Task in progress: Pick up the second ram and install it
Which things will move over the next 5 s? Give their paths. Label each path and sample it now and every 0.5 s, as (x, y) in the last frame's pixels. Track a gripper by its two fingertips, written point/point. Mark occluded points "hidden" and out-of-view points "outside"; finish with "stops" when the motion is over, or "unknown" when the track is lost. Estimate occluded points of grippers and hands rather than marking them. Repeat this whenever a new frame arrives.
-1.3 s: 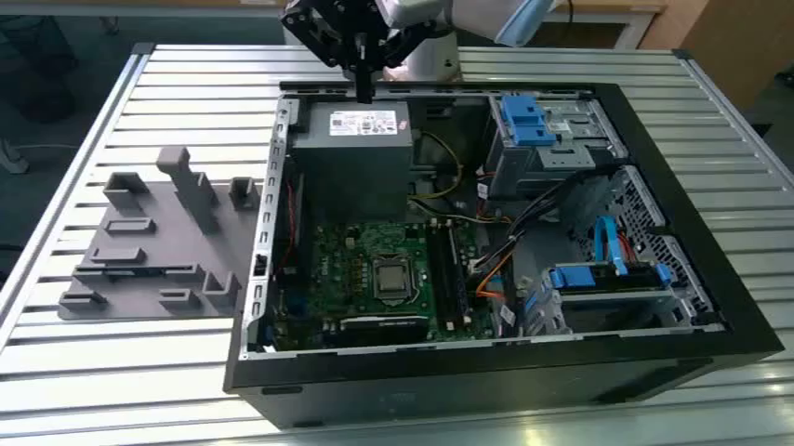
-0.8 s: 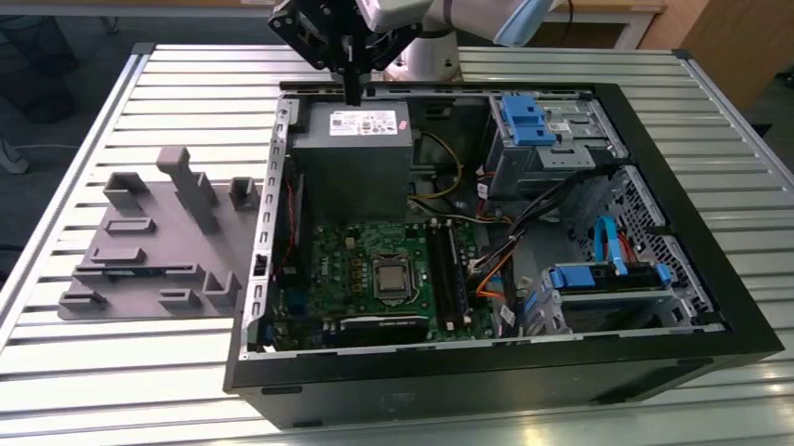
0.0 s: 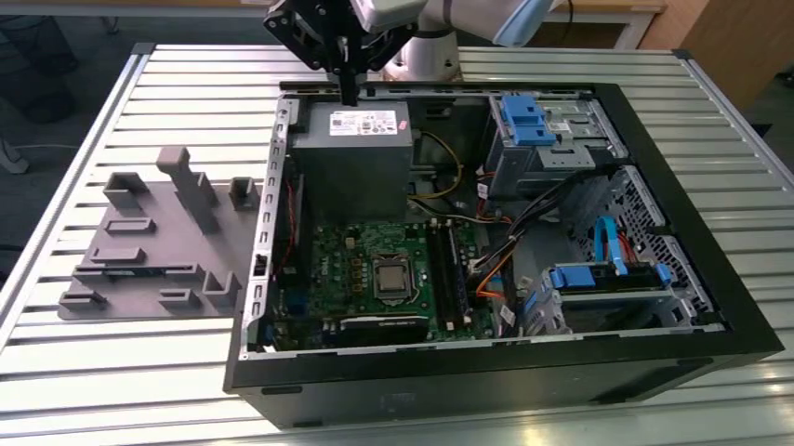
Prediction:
gripper: (352, 109)/(351, 109) (347, 110)/(346, 110) (345, 110)/(344, 110) (342, 110)/(342, 110) (341, 110)/(341, 110) (338, 111)/(338, 111) (336, 112)/(336, 112) stops

